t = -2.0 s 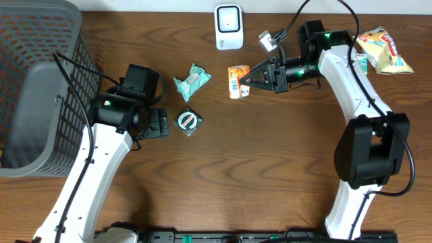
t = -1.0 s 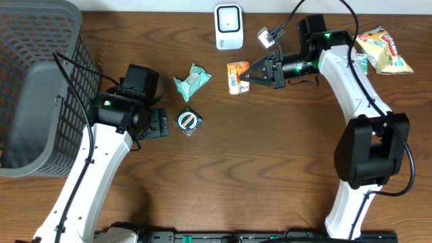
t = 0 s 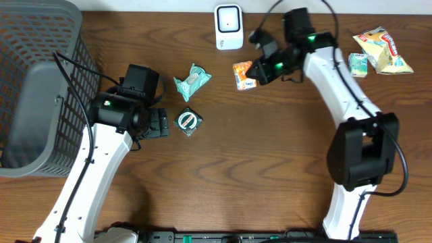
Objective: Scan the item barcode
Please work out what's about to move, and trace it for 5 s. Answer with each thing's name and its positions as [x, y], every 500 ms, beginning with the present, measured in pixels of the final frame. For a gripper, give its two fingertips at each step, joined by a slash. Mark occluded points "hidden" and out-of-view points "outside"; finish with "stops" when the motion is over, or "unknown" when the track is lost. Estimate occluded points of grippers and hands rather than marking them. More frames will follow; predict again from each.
orange tissue pack: [244, 76] hidden [228, 15] [223, 14] hidden hidden hidden hidden [341, 59] stops
robot's right gripper: [248, 73]/[248, 73] [249, 35]/[249, 35] [241, 12]/[241, 12] [231, 10]/[231, 10] [248, 3]/[248, 3] [349, 37]/[349, 37] [358, 60]/[389, 48] [342, 31]/[373, 25] [257, 44]/[280, 34] [204, 70]/[229, 65] [186, 61]/[213, 67]

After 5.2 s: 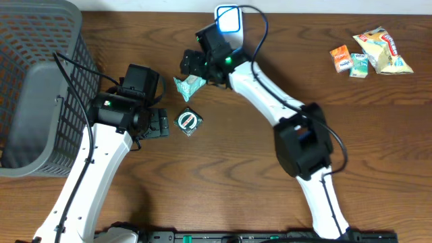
mint green wipes packet: [192, 82] [193, 83] [236, 99] [242, 101] [242, 101] [243, 103] [244, 105] [245, 107] [247, 112] [249, 117] [250, 120]
robot's right gripper: [182, 66]/[206, 73] [193, 83]/[207, 87] [236, 97]/[245, 98] [250, 88]/[250, 88] [245, 99]/[245, 99] [250, 113]/[250, 113] [244, 93]/[244, 93] [244, 98]/[244, 98] [254, 100]/[254, 100] [245, 112]/[245, 112] [249, 115]/[249, 115]

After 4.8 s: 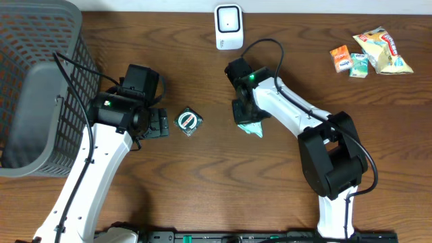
mint green wipes packet: [250, 119] [251, 120] [251, 121] [251, 121] [253, 123] [256, 126] [259, 130] [262, 134] stops
robot's right gripper: [249, 119]/[249, 119] [251, 111]/[251, 111] [256, 134]/[256, 134] [255, 100]/[255, 100] [249, 103]/[249, 103] [260, 110]/[262, 110] [254, 124]/[257, 124] [260, 137]/[261, 137] [258, 116]/[261, 115] [257, 129]/[263, 128] [262, 86]/[273, 85]

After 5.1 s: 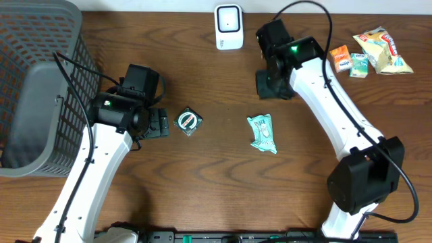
mint green wipes packet: [263, 134] [263, 134] [263, 134] [263, 134] [262, 134] [262, 133] [262, 132] [254, 128] [254, 131] [258, 134] [262, 134]
robot's right gripper: [264, 94]/[278, 93] [237, 144]/[264, 136] [237, 152]/[269, 144] [245, 135]/[277, 130] [238, 146]/[269, 136] [249, 142]/[276, 134] [260, 134]/[273, 131] [259, 131]/[259, 131] [239, 131]/[240, 131] [276, 123]/[282, 129] [277, 125]/[281, 125]

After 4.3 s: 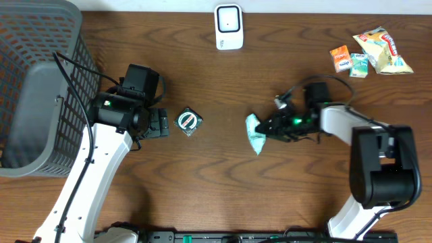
mint green wipes packet: [256, 134] [260, 134] [264, 134] [268, 134] [270, 135] [271, 136] [271, 136] [271, 135] [267, 131] [264, 128] [262, 125]
robot's right gripper: [257, 129]/[263, 133] [284, 116]/[297, 122] [270, 128]/[270, 128] [268, 132]/[268, 132] [280, 131]/[282, 131] [274, 138]/[278, 137] [278, 121]/[278, 121] [276, 141]/[276, 141] [269, 118]/[270, 118] [270, 132]/[271, 132] [259, 104]/[268, 106]

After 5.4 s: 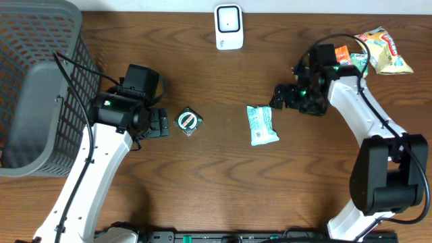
mint green wipes packet: [262, 125] [262, 125] [259, 126] [254, 97] [250, 69] [238, 81] [240, 80] [255, 97] [270, 113] hidden hidden
robot's right gripper: [270, 104]/[298, 109] [257, 119]/[277, 123] [258, 126]/[258, 126] [249, 90]/[249, 90] [251, 72]/[251, 72] [240, 82]/[240, 82] [242, 81]/[242, 81] [243, 81]/[243, 81] [265, 103]/[265, 103] [289, 119]/[292, 119] [273, 112]/[273, 112]

